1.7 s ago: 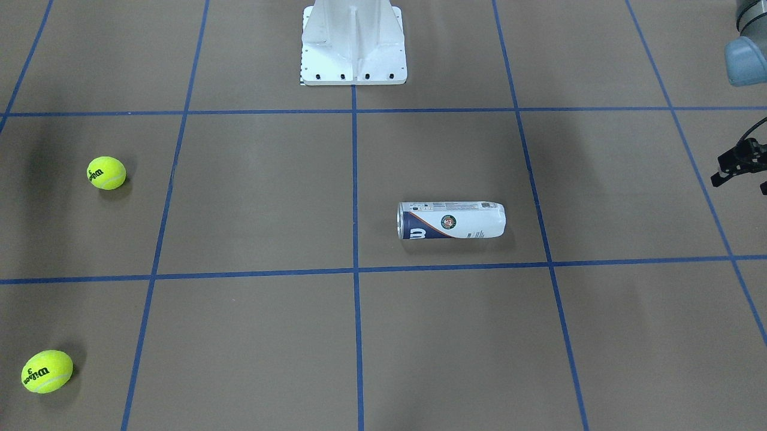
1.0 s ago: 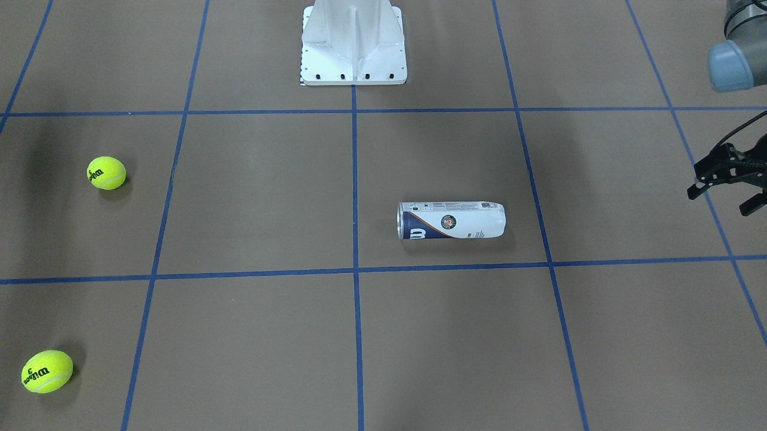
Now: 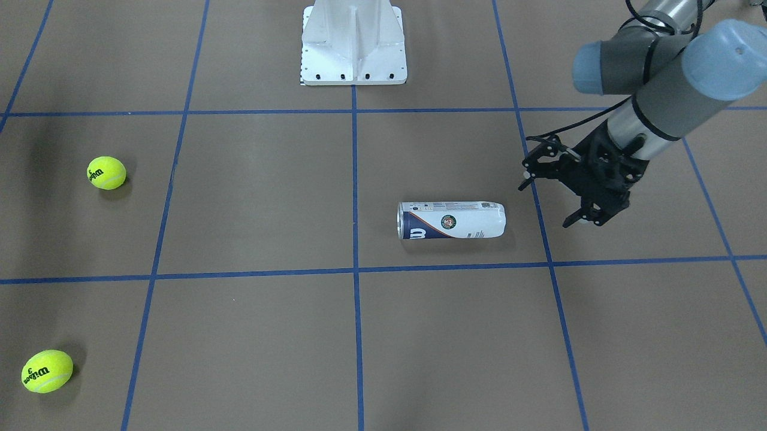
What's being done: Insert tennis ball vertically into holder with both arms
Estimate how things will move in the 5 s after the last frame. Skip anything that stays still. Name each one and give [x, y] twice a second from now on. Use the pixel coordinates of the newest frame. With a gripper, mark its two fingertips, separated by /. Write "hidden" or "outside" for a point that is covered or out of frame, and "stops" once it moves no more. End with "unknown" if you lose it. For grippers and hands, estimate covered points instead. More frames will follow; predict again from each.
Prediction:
clear tennis ball can: [451, 220] [451, 220] [451, 220] [451, 220] [451, 220] [451, 220] [451, 220] [451, 220] [444, 222] [437, 223] [429, 225]
robot's left gripper: [561, 223]/[520, 189] [486, 215]/[454, 175] [458, 224]/[436, 185] [430, 236]/[414, 200] [419, 232]/[407, 195] [407, 229]/[401, 195] [403, 228]/[399, 195] [407, 235]/[404, 202] [406, 237]/[403, 205] [403, 238]/[401, 211] [388, 240]/[383, 213]

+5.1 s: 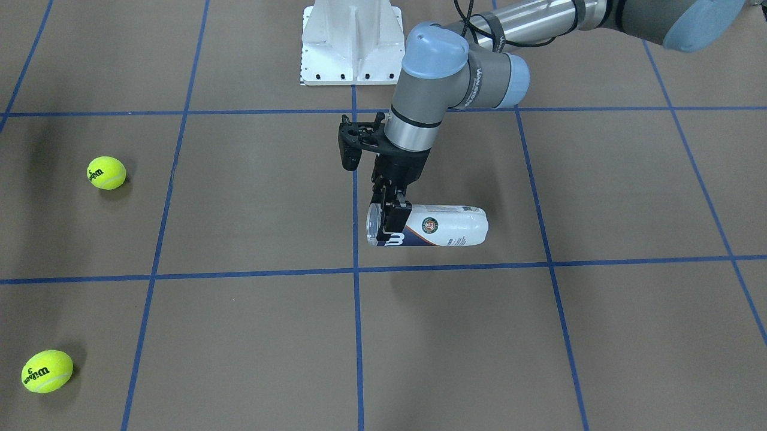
clear tennis ball can: [428, 225] [399, 215] [369, 204] [349, 197] [353, 198] [352, 195] [349, 191] stops
robot's left gripper: [383, 239]/[376, 212] [352, 221]/[329, 193] [358, 201]/[325, 171] [368, 193]/[335, 165] [371, 194]/[338, 167] [368, 190]/[338, 163] [365, 187]/[336, 160] stops
robot's right gripper: outside outside outside [7, 168]/outside [15, 164]/outside [27, 162]/outside [46, 160]/outside [95, 167]/[47, 177] [121, 164]/[76, 174] [124, 169]/[80, 179] [123, 170]/[83, 179]

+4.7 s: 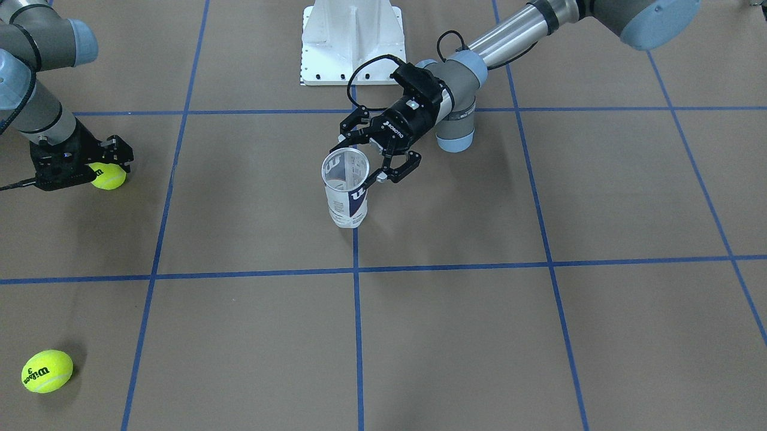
yellow tennis ball: [107, 172] [122, 177] [138, 181] [171, 177] [220, 168] [271, 162] [322, 156] [339, 154] stops
robot's right gripper: [124, 170]/[81, 179] [121, 171]/[87, 178] [140, 172]/[108, 180] [190, 178]/[153, 184] [242, 160]/[205, 163] [312, 140]/[274, 139] [357, 154]/[319, 151] [364, 157]/[327, 154] [365, 156]/[328, 153] [360, 158]/[323, 154] [359, 157]/[323, 153]

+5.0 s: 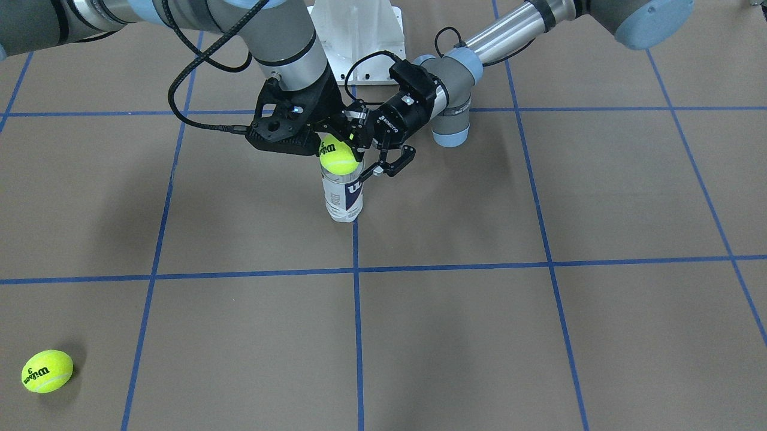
yellow tennis ball: [340, 154] [340, 169] [340, 183] [340, 197] stops
robot's right gripper: [359, 157]/[323, 153] [359, 156]/[320, 151] [363, 154]/[314, 148] [352, 149]/[302, 145] [310, 160]/[260, 155] [228, 195]/[175, 189] [130, 260]/[74, 250] [59, 338]/[3, 328] [35, 368]/outside [51, 374]/outside [63, 373]/[13, 365]

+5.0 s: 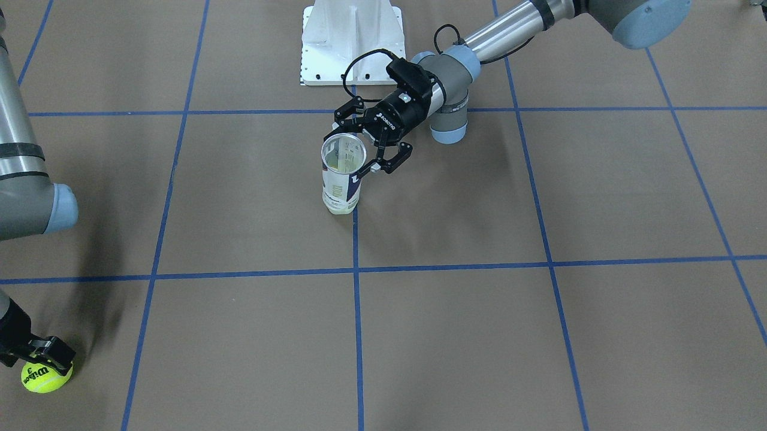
yellow tennis ball: [47, 371] [52, 370] [57, 369] [81, 346] [162, 261] [231, 193] [277, 165] [322, 136] [332, 145] [335, 160] [337, 170]
robot's right gripper: [62, 373]/[13, 365] [63, 378]/[15, 370] [61, 381]/[25, 375] [90, 362]/[53, 355] [164, 270]/[130, 259] [259, 189]/[228, 181] [320, 147]/[289, 140] [344, 137]/[312, 132] [350, 139]/[319, 134] [350, 139]/[311, 133] [352, 138]/[309, 131]

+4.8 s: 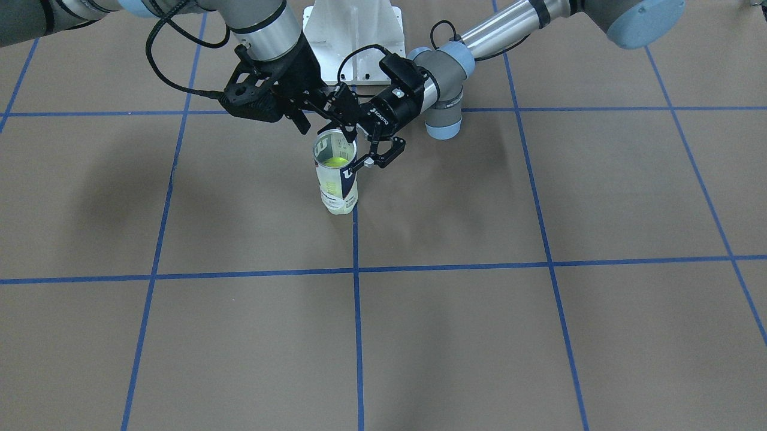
robot's left gripper: [349, 168]/[319, 138] [351, 162]/[320, 130] [386, 138]/[354, 104] [447, 143]/[415, 115] [555, 224]/[510, 204] [667, 284]/[623, 279] [752, 281]/[710, 282] outside/[766, 246] outside outside outside
robot's right gripper: [352, 138]/[308, 131] [349, 139]/[305, 132] [330, 153]/[286, 144] [271, 186]/[224, 179] [176, 238]/[123, 232] [90, 253]/[32, 247] [38, 248]/outside outside outside outside outside

